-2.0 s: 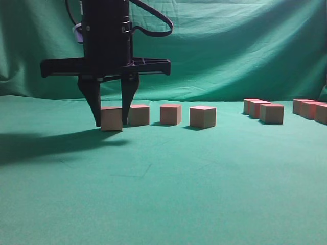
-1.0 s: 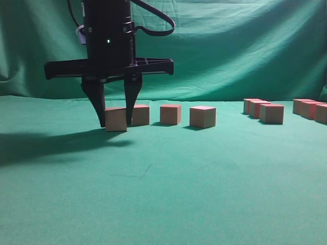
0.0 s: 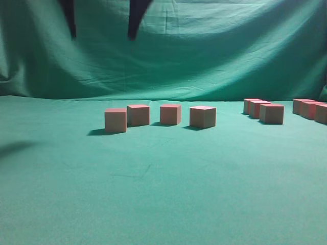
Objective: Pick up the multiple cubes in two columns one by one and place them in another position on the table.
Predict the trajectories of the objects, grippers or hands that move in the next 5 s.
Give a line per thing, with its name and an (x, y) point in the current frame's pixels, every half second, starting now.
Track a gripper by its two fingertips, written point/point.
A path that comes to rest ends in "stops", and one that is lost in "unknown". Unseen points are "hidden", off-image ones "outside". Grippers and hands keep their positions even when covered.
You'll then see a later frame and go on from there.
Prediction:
pink cube: (271, 113) (271, 113) (271, 113) (271, 113) (271, 113) (271, 113) (271, 94) (271, 74) (209, 36) (147, 65) (138, 115)
black two-finger gripper: (74, 38)/(132, 39) outside outside outside outside (249, 108)/(288, 106) (253, 94)/(286, 92) (257, 80)/(284, 78) (196, 45)/(225, 43) (133, 76)/(164, 73) (126, 127)/(151, 120)

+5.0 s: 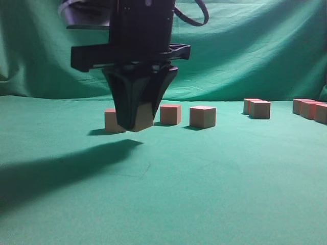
pink cube: (137, 117) (129, 109) (124, 103) (127, 108) (127, 118) (128, 124) stops
black two-finger gripper: (127, 129)/(150, 122) (117, 120)/(142, 114) (111, 113)/(137, 109) (114, 118)/(141, 114) (114, 129)/(141, 124) (117, 134)/(143, 128) (118, 135)/(144, 129) (120, 136)/(146, 129) (115, 110)/(154, 104) (108, 69)/(167, 64) outside

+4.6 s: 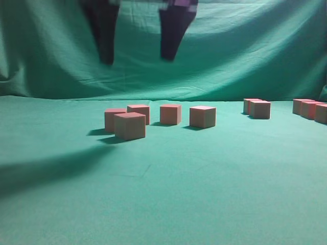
pink cube: (325, 114) (325, 114) (325, 114) (325, 114) (325, 114) (294, 86) (247, 46) (200, 5) (179, 49) (167, 94) (161, 120)
black two-finger gripper: (107, 64)/(168, 60) outside outside (315, 91)/(326, 90) (307, 117)/(326, 117) (276, 93)/(298, 93) (232, 51)/(256, 51) (189, 9)/(214, 10) (171, 58)/(195, 55) (160, 107)/(182, 102) (155, 134)/(173, 126)

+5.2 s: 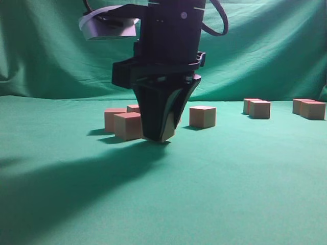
black two-finger gripper: (153, 140)/(172, 132) (153, 142)/(171, 133) (153, 143)/(171, 134) (149, 145)/(178, 125) (145, 136)/(186, 111) outside outside outside (287, 39)/(322, 39) (255, 88)/(292, 89) (248, 111)/(276, 112)

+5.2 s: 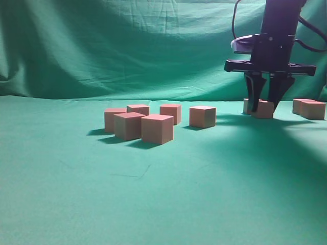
pink cube: (263, 109) (260, 45) (243, 50) (226, 54) (208, 59) (202, 87) (195, 115) (192, 133) (193, 136) stops
black two-finger gripper: (253, 112)/(273, 112) (250, 49)/(271, 47) (230, 53)/(257, 52) (211, 58)/(243, 56) (192, 63)/(229, 60) (186, 92)/(221, 88) (180, 121)/(212, 115) (178, 140)/(207, 133) (171, 143)/(213, 136) (154, 101)/(225, 98) outside

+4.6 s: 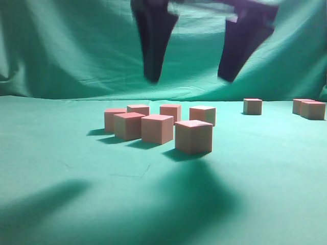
pink cube: (313, 110) (313, 110) (313, 110) (313, 110) (313, 110) (313, 95) (299, 21) hidden hidden (203, 43) (205, 87)
black two-finger gripper: (152, 82)/(227, 81) outside (321, 27)/(326, 27) (308, 66)/(326, 66) (298, 107)/(326, 107) (301, 102)/(323, 101) (288, 27)/(311, 26) outside outside (187, 64)/(226, 56) (190, 109)/(223, 99)

